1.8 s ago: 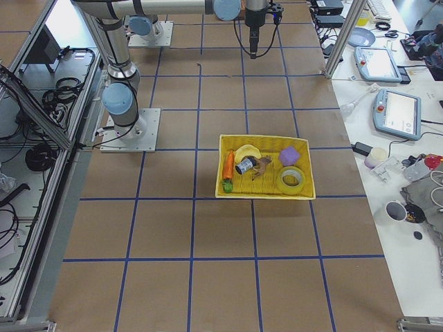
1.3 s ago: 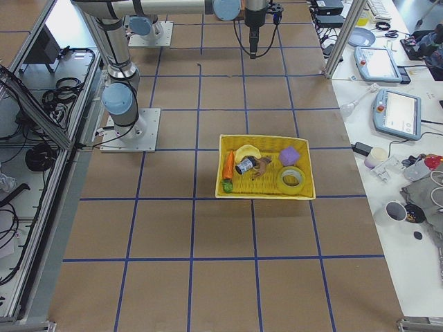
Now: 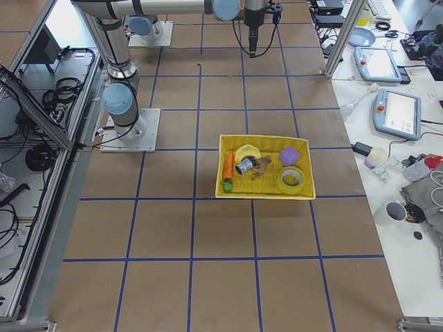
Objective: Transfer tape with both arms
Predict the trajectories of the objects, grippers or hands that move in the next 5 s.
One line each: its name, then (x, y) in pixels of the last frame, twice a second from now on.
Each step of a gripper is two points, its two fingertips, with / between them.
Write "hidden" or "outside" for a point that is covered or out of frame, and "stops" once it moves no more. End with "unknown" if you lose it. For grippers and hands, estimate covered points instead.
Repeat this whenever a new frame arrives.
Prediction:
yellow tape roll: (291, 181) (291, 181) (291, 181) (291, 181) (291, 181) (291, 180) (291, 180) (292, 180) (292, 159) (291, 117) (286, 81)
left gripper: (252, 58)/(252, 54) (260, 67)/(260, 62) (267, 75)/(269, 70) (278, 94)/(281, 89) (301, 149)/(305, 144) (310, 176)/(315, 172) (309, 181)/(313, 177) (307, 186)/(311, 183) (305, 167)/(308, 164) (300, 124)/(303, 121) (292, 86)/(295, 83)

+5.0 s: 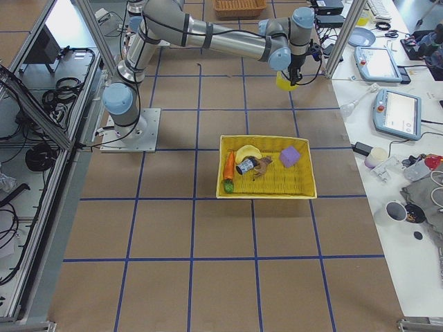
yellow tape roll: (286, 81) (281, 77) (277, 73) (276, 73) (276, 73) (276, 73) (276, 73) (276, 73) (276, 73) (275, 70) (274, 47)
left gripper: (292, 86)/(295, 83) (286, 81)/(289, 78) (280, 77)/(282, 74) (275, 71)/(278, 68) (271, 65)/(274, 61) (264, 61)/(267, 56) (252, 59)/(254, 54) (248, 58)/(249, 53) (248, 56)/(250, 51) stops
right gripper: outside outside outside outside outside outside (275, 58)/(274, 53) (275, 61)/(274, 56) (275, 66)/(275, 62) (275, 68)/(275, 64) (273, 44)/(273, 41)

